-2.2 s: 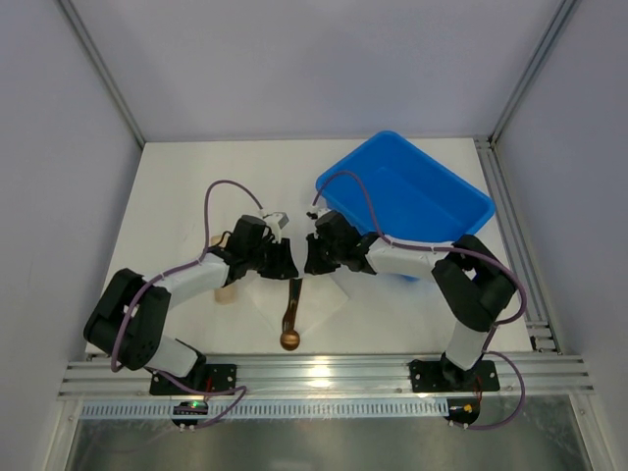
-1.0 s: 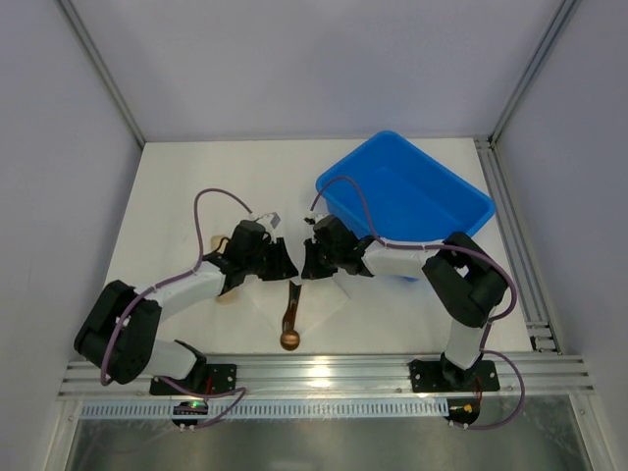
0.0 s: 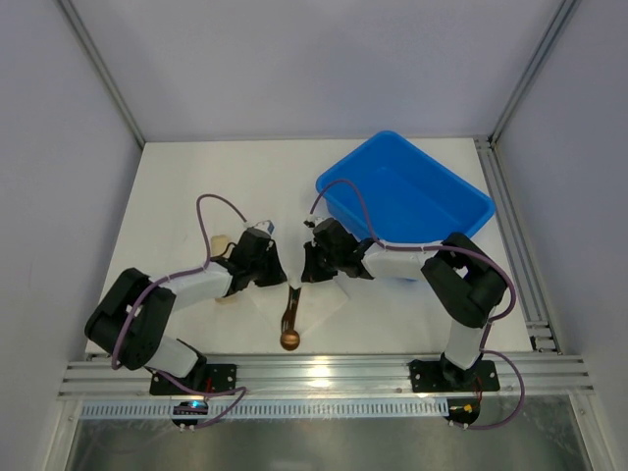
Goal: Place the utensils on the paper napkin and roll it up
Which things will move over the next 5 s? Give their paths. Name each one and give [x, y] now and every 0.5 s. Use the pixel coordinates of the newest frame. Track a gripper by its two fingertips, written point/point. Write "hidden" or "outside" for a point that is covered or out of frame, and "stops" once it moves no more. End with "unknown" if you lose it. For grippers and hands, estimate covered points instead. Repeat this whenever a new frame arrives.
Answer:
robot's left gripper: [285, 278]/[286, 278] [286, 276]/[286, 276] [286, 276]/[286, 276] [286, 276]/[286, 276] [285, 277]/[286, 277] [287, 267]/[289, 267] [284, 278]/[284, 278] [284, 263]/[284, 263] [289, 263]/[289, 263] [287, 268]/[287, 268] [287, 269]/[287, 269]
robot's right gripper: [303, 279]/[303, 279] [304, 279]/[304, 279] [310, 272]/[310, 272] stops

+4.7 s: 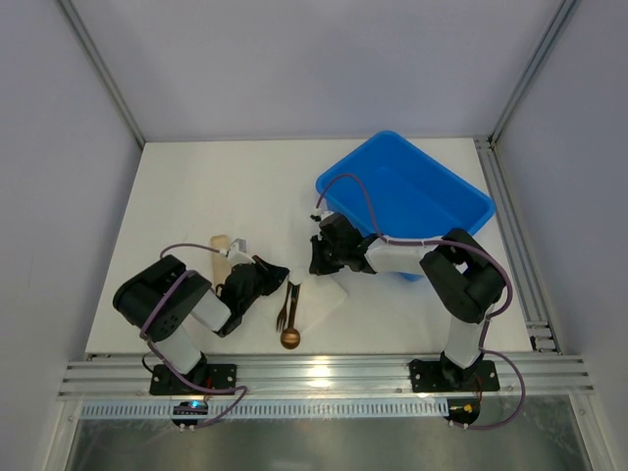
robot's left gripper: [287, 268]/[287, 268] [284, 269]/[284, 269] [280, 266]/[280, 266] [279, 269]/[279, 269] [276, 271]/[276, 271] [275, 265]/[275, 265] [283, 265]/[283, 265] [288, 268]/[288, 268] [287, 269]/[287, 269] stops
robot's right gripper: [311, 271]/[311, 271] [311, 271]/[311, 271] [310, 270]/[310, 270] [310, 270]/[310, 270] [311, 271]/[311, 271] [313, 270]/[313, 270] [313, 270]/[313, 270] [313, 270]/[313, 270] [305, 263]/[305, 263] [291, 264]/[291, 264] [290, 272]/[290, 272]

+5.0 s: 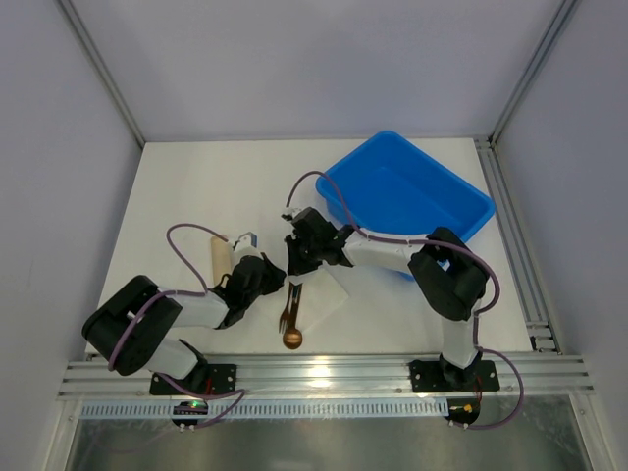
robot's left gripper: [284, 272]/[284, 272] [284, 272]/[284, 272] [284, 272]/[285, 272] [284, 273]/[284, 272] [272, 267]/[280, 263] [241, 281]/[256, 273] [239, 291]/[248, 285] [244, 285]/[251, 280] [249, 283]/[250, 282] [249, 281]/[249, 281] [255, 279]/[255, 279]

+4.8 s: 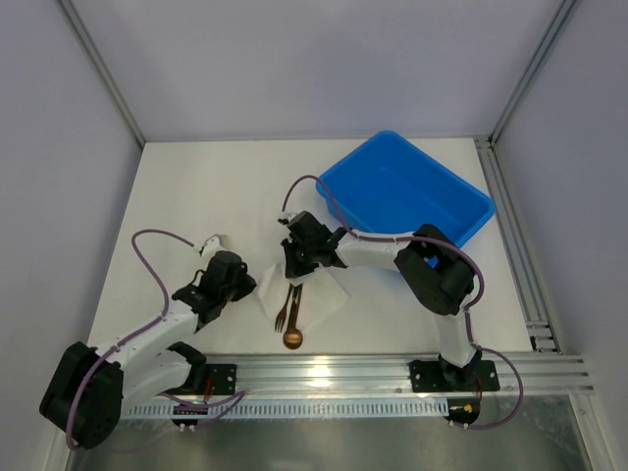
robot's left gripper: [253, 280]/[253, 280] [259, 278]/[259, 278] [264, 280]/[264, 280] [266, 282]/[266, 282] [277, 280]/[277, 280] [292, 282]/[292, 282] [289, 279]/[292, 278] [247, 292]/[266, 281] [239, 307]/[259, 289] [248, 302]/[261, 281] [249, 297]/[256, 279]
robot's right gripper: [287, 276]/[287, 276] [287, 276]/[287, 276] [288, 271]/[288, 271] [299, 273]/[299, 273] [303, 276]/[303, 276] [302, 275]/[302, 275] [312, 270]/[312, 270] stops

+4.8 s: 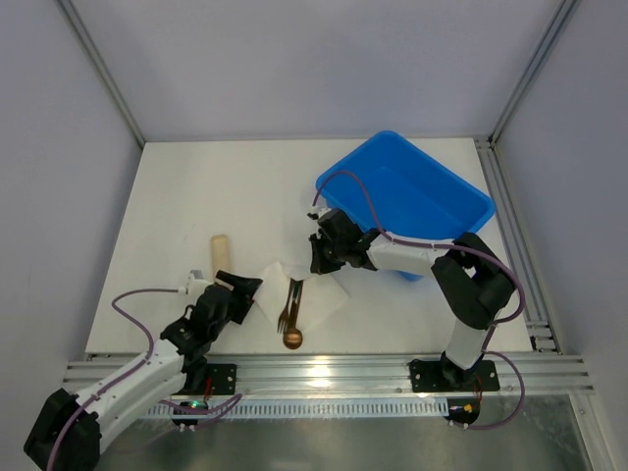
white paper napkin: [300, 298] [300, 298] [300, 298] [300, 298] [300, 298] [300, 298] [303, 297] [306, 297] [309, 297] [312, 298] [314, 299]
robot's left gripper: [251, 299]/[259, 280] [249, 294]/[255, 276] [249, 298]/[256, 280] [251, 295]/[258, 278] [250, 290]/[255, 280] [252, 290]/[254, 286] [260, 282]/[261, 281] [274, 282]/[274, 281] [290, 284]/[290, 284] [299, 284]/[300, 284] [303, 288]/[303, 288]

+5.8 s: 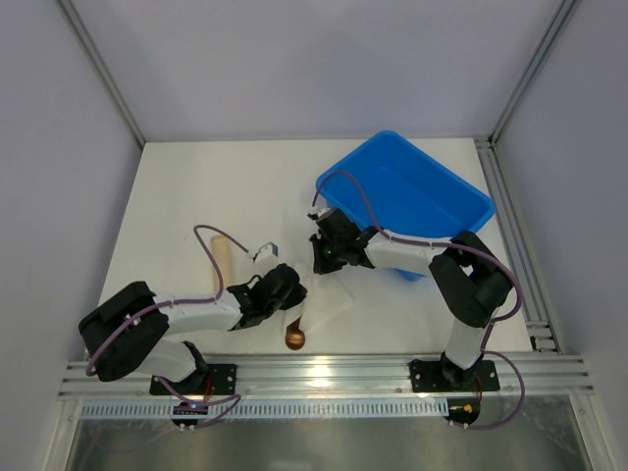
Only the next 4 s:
robot's right gripper: [315, 271]/[315, 271] [316, 273]/[316, 273] [315, 273]/[315, 273] [311, 266]/[311, 266] [307, 274]/[307, 274] [312, 283]/[312, 283] stops

